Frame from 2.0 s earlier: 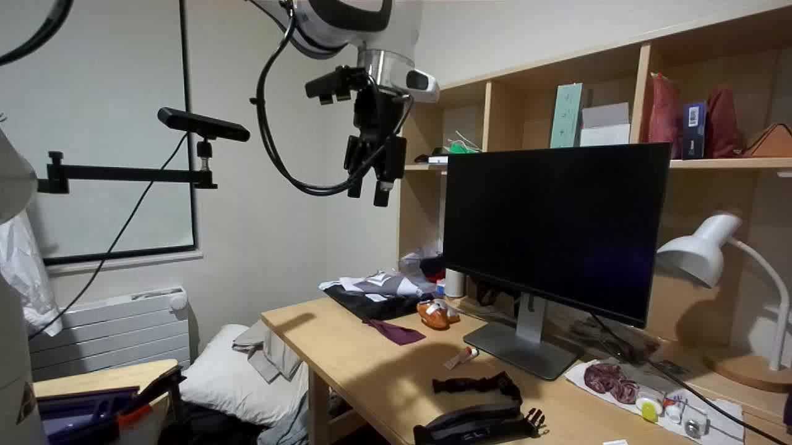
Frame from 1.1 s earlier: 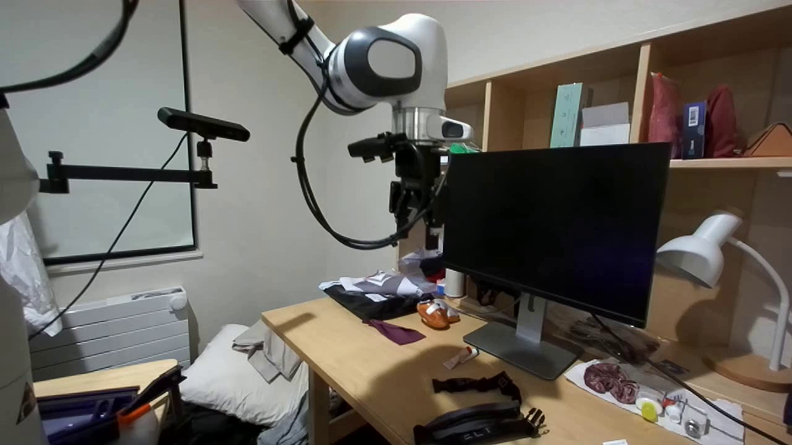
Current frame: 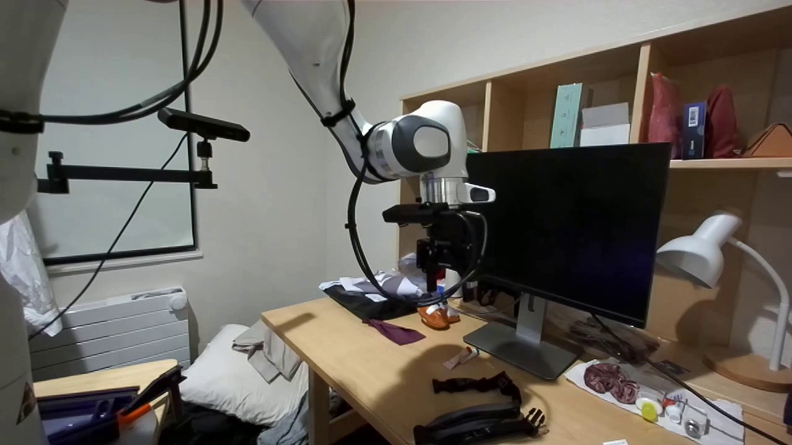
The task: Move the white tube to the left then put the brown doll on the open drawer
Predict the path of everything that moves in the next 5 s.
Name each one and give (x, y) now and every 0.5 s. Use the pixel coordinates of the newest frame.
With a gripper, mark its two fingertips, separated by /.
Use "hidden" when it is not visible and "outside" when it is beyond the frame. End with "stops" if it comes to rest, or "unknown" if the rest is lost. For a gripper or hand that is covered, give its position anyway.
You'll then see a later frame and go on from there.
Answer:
white tube with red cap: (457, 358) (457, 358) (457, 358) (457, 358) (457, 358) (457, 358) (457, 358) (457, 358) (458, 355) (436, 350) (415, 346)
gripper: (467, 301)/(434, 292) (473, 326)/(442, 314) (473, 345)/(444, 331) (475, 351)/(448, 337) (476, 354)/(450, 340) (477, 365)/(450, 350) (473, 367)/(451, 355) (464, 362)/(455, 358) (463, 356)/(460, 354) (452, 342)/(448, 340) (418, 348)/(415, 347)

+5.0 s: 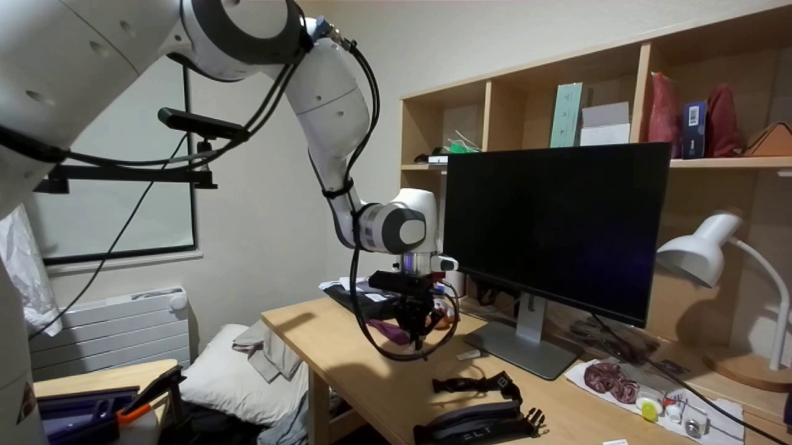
white tube with red cap: (415, 346) (403, 353) (392, 360) (377, 345) (370, 342) (374, 344) (372, 343) (366, 342) (358, 340) (350, 339) (348, 339)
gripper: (418, 348)/(415, 347) (418, 353)/(414, 352) (399, 371)/(396, 369) (378, 345)/(375, 344) (371, 343)/(368, 343) (376, 342)/(373, 342) (376, 342)/(372, 342) (358, 342)/(355, 343) (347, 340)/(344, 341) (349, 337)/(342, 341) (358, 328)/(339, 337)

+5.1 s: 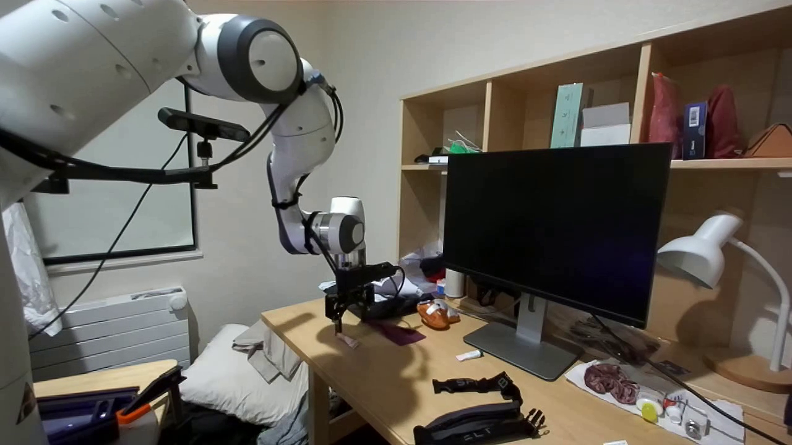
gripper: (364, 320)/(341, 330) (400, 300)/(369, 307) (415, 306)/(382, 310) (417, 306)/(386, 306) (441, 301)/(414, 297) (441, 308)/(416, 302) (442, 315)/(419, 308) (445, 315)/(422, 310) (440, 316)/(429, 313) (432, 311)/(429, 311) (420, 307)/(417, 307)

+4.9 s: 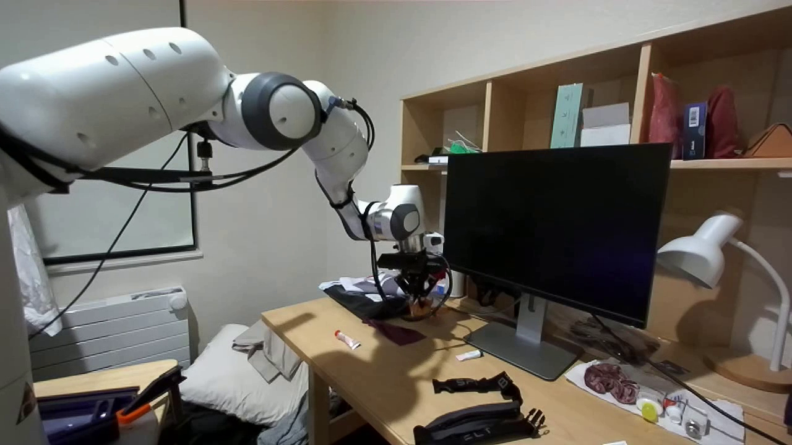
brown plush doll: (427, 307) (432, 319) (457, 336) (501, 369) (539, 420) (542, 422) (544, 423) hidden hidden hidden hidden
gripper: (421, 306)/(419, 306) (424, 317)/(420, 317) (445, 328)/(441, 328) (483, 361)/(479, 360) (517, 416)/(513, 412) (518, 415)/(515, 410) (522, 416)/(520, 411) outside outside outside outside

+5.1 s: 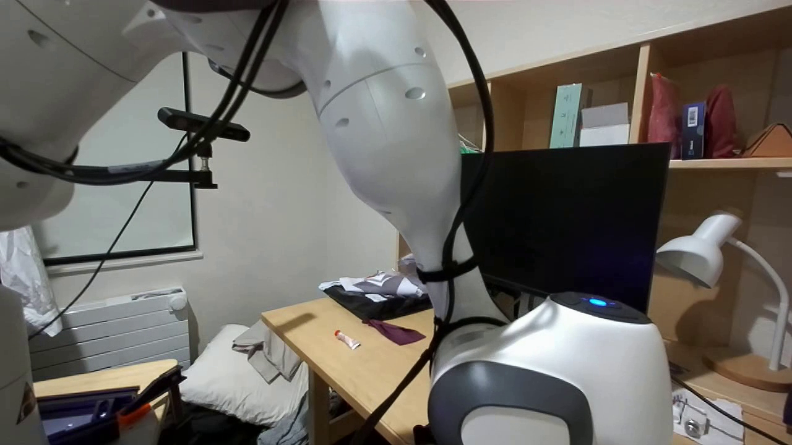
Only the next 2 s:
gripper: outside outside outside outside outside/(476, 423)

